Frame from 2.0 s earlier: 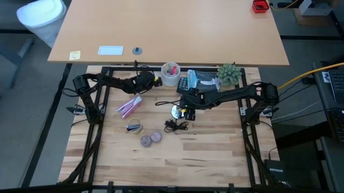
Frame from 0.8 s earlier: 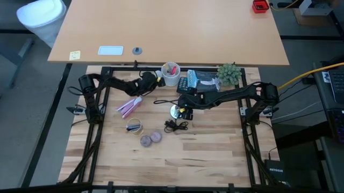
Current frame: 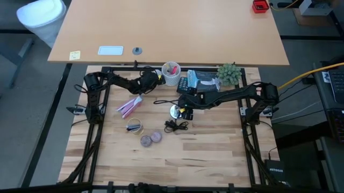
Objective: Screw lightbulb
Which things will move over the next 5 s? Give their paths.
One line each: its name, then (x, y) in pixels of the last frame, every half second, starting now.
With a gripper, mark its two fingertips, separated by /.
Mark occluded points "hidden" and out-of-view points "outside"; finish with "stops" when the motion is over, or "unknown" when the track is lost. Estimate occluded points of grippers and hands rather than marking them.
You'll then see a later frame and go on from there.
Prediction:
white light bulb: (158, 75) (158, 74) (157, 72) (154, 69) (150, 69) (140, 73) (129, 81) (141, 91) (150, 98) (165, 99) (174, 101)
robot's left gripper: (157, 81)/(160, 80) (158, 81)/(162, 80) (156, 79)/(160, 79) (154, 73)/(157, 74) (148, 71)/(151, 73) (140, 77)/(143, 81) (127, 84)/(130, 87) (140, 94)/(142, 97) (151, 100)/(152, 104) (165, 101)/(167, 105) (175, 104)/(177, 108)
robot's right gripper: (182, 107)/(184, 100) (185, 103)/(187, 96) (190, 97)/(192, 90) (193, 94)/(195, 87) (197, 90)/(200, 83) (212, 85)/(216, 78) (217, 90)/(222, 83) (195, 99)/(198, 93) (187, 100)/(190, 94) stops

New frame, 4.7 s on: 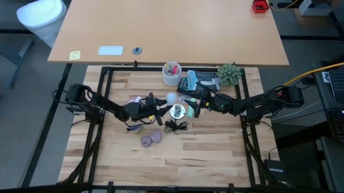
white light bulb: (171, 100) (175, 101) (179, 102) (176, 102) (176, 102) (176, 103) (177, 104) stops
robot's left gripper: (171, 101)/(172, 106) (176, 103)/(178, 107) (178, 103)/(180, 107) (177, 102)/(179, 105) (177, 103)/(179, 107) (177, 103)/(179, 107) (178, 104)/(180, 108) stops

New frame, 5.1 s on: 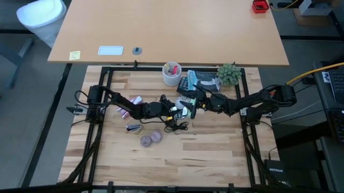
robot's right gripper: (180, 101)/(182, 94) (180, 102)/(182, 96) (178, 101)/(180, 95) (177, 101)/(178, 100) stops

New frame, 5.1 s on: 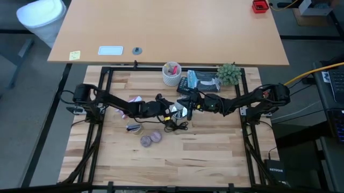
robot's left gripper: (175, 104)/(178, 111) (173, 109)/(176, 117) (176, 111)/(176, 114) (177, 112)/(177, 112) (178, 112)/(178, 112) (178, 111)/(178, 111) (177, 108)/(177, 108) (176, 107)/(176, 107) (174, 104)/(174, 104) (173, 100)/(173, 100) (175, 108)/(175, 108)

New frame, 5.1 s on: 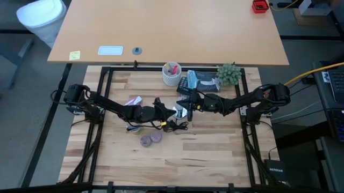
robot's left gripper: (176, 111)/(176, 111) (179, 112)/(179, 112) (177, 108)/(177, 108) (175, 105)/(175, 105) (173, 99)/(173, 99) (174, 99)/(174, 99) (177, 110)/(177, 110) (179, 112)/(179, 112) (176, 107)/(176, 107) stops
robot's right gripper: (177, 104)/(177, 104) (177, 104)/(177, 104) (177, 104)/(177, 103) (177, 104)/(177, 104) (177, 105)/(177, 104) (177, 105)/(177, 104) (177, 105)/(177, 104) (177, 105)/(177, 104) (177, 104)/(177, 104) (180, 108)/(180, 108) (179, 112)/(179, 112)

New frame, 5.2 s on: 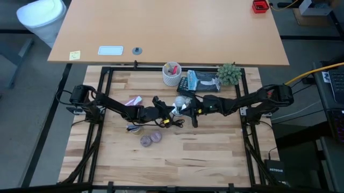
robot's left gripper: (175, 107)/(175, 107) (174, 108)/(174, 108) (169, 102)/(169, 102) (173, 110)/(173, 110) (175, 108)/(175, 108) (175, 104)/(175, 104) (174, 103)/(174, 103) (173, 100)/(173, 100) (172, 100)/(172, 100) (176, 109)/(176, 109) (177, 105)/(177, 105)
robot's right gripper: (179, 113)/(179, 112) (186, 98)/(186, 98) (194, 88)/(194, 87) (188, 94)/(189, 94) (184, 98)/(184, 98) (184, 99)/(184, 99) (183, 102)/(183, 101) (183, 109)/(183, 109) (185, 107)/(185, 107) (190, 93)/(190, 93) (184, 98)/(184, 98)

